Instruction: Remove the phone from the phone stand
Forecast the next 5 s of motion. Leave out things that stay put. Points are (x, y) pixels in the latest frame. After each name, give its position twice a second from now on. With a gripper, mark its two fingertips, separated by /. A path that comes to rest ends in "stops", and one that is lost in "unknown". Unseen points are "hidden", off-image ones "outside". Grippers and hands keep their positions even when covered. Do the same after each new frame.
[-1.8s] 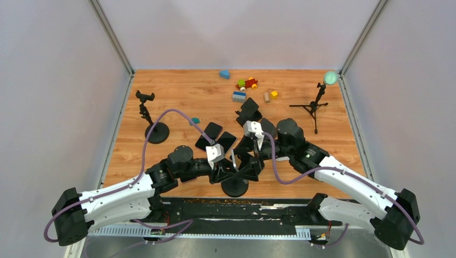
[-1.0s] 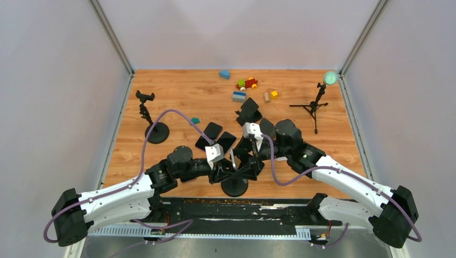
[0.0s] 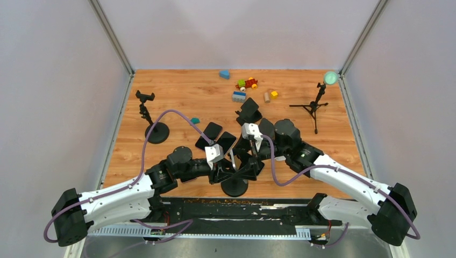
black phone with silver edge: (234, 160) (234, 162) (234, 162) (234, 162) (235, 162) (237, 164) (238, 166) (240, 169) (242, 172) (242, 174) (241, 177)
robot's left gripper: (236, 166)/(237, 172) (236, 167)/(237, 173) (236, 166)/(237, 173) (236, 166)/(237, 173) (236, 167)/(237, 174) (237, 166)/(239, 172) (236, 167)/(238, 174) (236, 170)/(238, 176) (237, 171)/(238, 178) (237, 174)/(238, 180) (238, 175)/(238, 181)
robot's right gripper: (230, 176)/(227, 155) (231, 178)/(226, 158) (231, 178)/(226, 157) (231, 178)/(227, 157) (231, 176)/(228, 158) (231, 176)/(229, 157) (228, 179)/(229, 159) (228, 181)/(230, 161) (228, 183)/(233, 163) (227, 187)/(233, 167) (226, 189)/(234, 169)

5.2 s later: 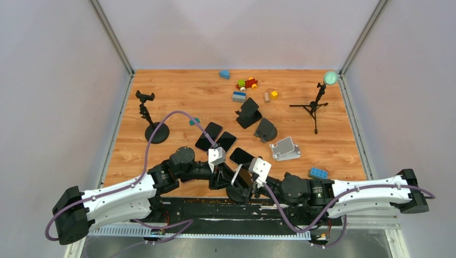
black phone with silver edge: (242, 177) (237, 185) (228, 200) stops
black round-base phone stand: (238, 183) (238, 170) (239, 163) (236, 166) (235, 168) (235, 170) (237, 170) (238, 167) (235, 148) (229, 111) (227, 99)
robot's left gripper: (237, 174)/(238, 181) (236, 169)/(237, 174) (231, 150)/(233, 153) (228, 145)/(228, 145) (219, 143)/(227, 152) (225, 155)/(234, 172) (238, 157)/(242, 171) (241, 164)/(241, 164) (236, 143)/(236, 143) (230, 103)/(230, 103) (228, 87)/(228, 87)
robot's right gripper: (228, 188)/(237, 169) (234, 186)/(245, 168) (240, 182)/(241, 182) (252, 179)/(260, 172) (253, 179)/(266, 170) (255, 175)/(267, 168) (254, 177)/(266, 169) (256, 177)/(267, 169) (257, 176)/(269, 168) (258, 176)/(270, 169) (260, 177)/(272, 170)

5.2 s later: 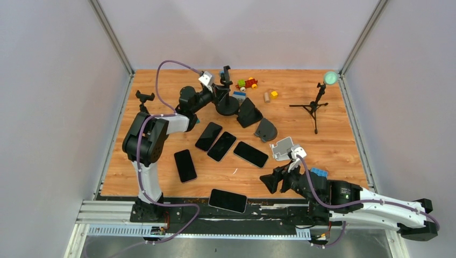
robot's left gripper: (228, 88)/(228, 88) (227, 95)/(227, 95) (227, 87)/(227, 87) (221, 84)/(221, 84) (218, 89)/(225, 92) (210, 92)/(223, 99) (193, 104)/(208, 106) (179, 126)/(197, 124) (171, 137)/(190, 138) stops
robot's right gripper: (261, 177)/(273, 170) (261, 177)/(273, 170) (262, 177)/(274, 170) (262, 177)/(274, 170) (262, 177)/(274, 170) (262, 177)/(274, 170) (249, 198)/(261, 180) (224, 219)/(232, 198) (220, 212)/(229, 191) (222, 211)/(228, 192) (223, 202)/(230, 187)

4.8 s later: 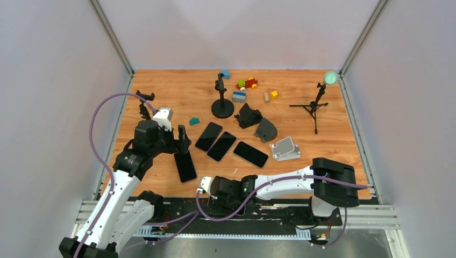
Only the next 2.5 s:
black phone with silver edge: (227, 203) (234, 182) (239, 172) (238, 169) stops
robot's left gripper: (170, 139)/(189, 141) (169, 139)/(188, 141) (167, 139)/(187, 140) (167, 139)/(186, 140) (157, 137)/(178, 137) (156, 139)/(177, 139)
robot's right gripper: (222, 210)/(227, 193) (226, 185)/(236, 172) (232, 173)/(242, 162) (229, 173)/(243, 158) (225, 165)/(242, 151) (242, 153)/(260, 143)

